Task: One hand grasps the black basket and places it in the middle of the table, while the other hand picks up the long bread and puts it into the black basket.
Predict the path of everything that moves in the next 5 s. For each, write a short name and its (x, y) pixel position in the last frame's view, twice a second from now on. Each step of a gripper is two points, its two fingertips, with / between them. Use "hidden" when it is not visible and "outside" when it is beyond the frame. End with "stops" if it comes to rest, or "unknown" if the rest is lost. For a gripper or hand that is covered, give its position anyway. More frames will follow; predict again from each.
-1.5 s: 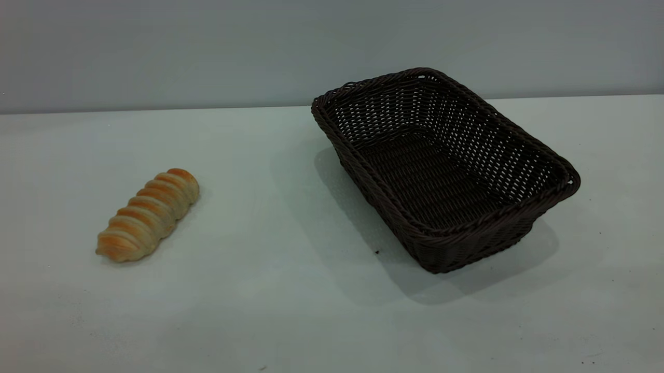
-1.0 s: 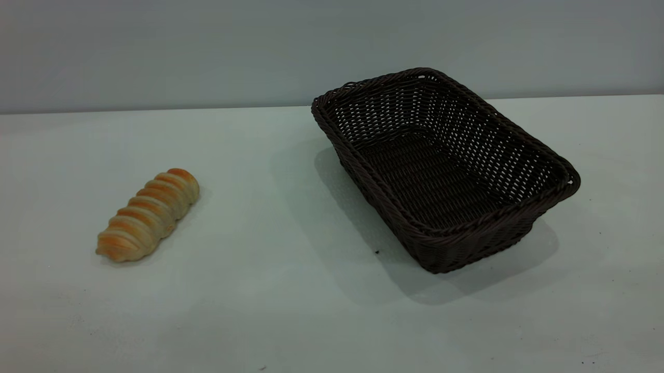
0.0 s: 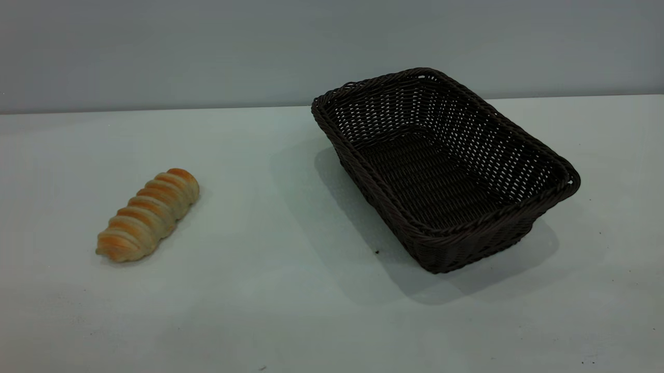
black wicker basket: (440, 167) (440, 167) (440, 167) (440, 167) (440, 167) (440, 167) (440, 167) (440, 167) (440, 167) (414, 162) (388, 186)
robot's right gripper: outside outside outside outside (522, 165)/(565, 166) (477, 206)/(526, 218) (500, 191)/(538, 214) (498, 207)/(533, 231) (498, 198)/(531, 223) (494, 213)/(507, 225) (501, 198)/(508, 202)

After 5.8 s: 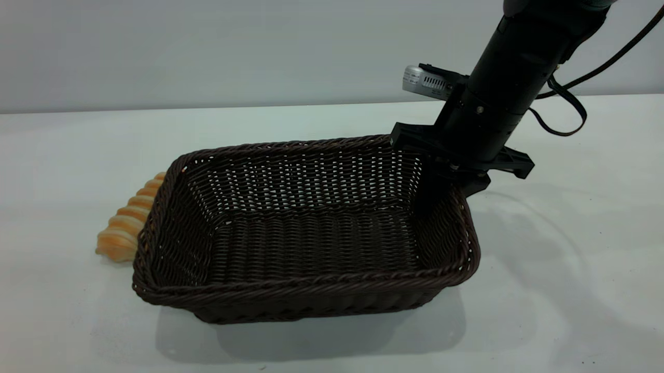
long ridged bread: (148, 216) (148, 216) (148, 216) (148, 216) (148, 216) (148, 216) (144, 204) (151, 170) (190, 146) (240, 156) (250, 245)
robot's left gripper: outside outside outside outside (4, 165)/(33, 181) (101, 187)/(120, 204) (117, 224)/(132, 241) (108, 131)/(111, 132) (164, 153)/(166, 154) (209, 136)/(218, 137) (74, 40)/(106, 39)
robot's right gripper: (422, 209)/(429, 211) (438, 191)/(474, 201) (543, 103)/(587, 106) outside outside outside outside outside outside outside outside

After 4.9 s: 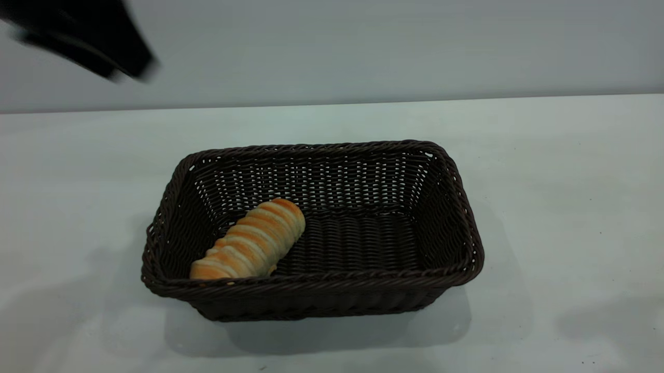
robot's left gripper: (124, 70)/(152, 70) outside outside outside outside outside outside outside outside outside outside

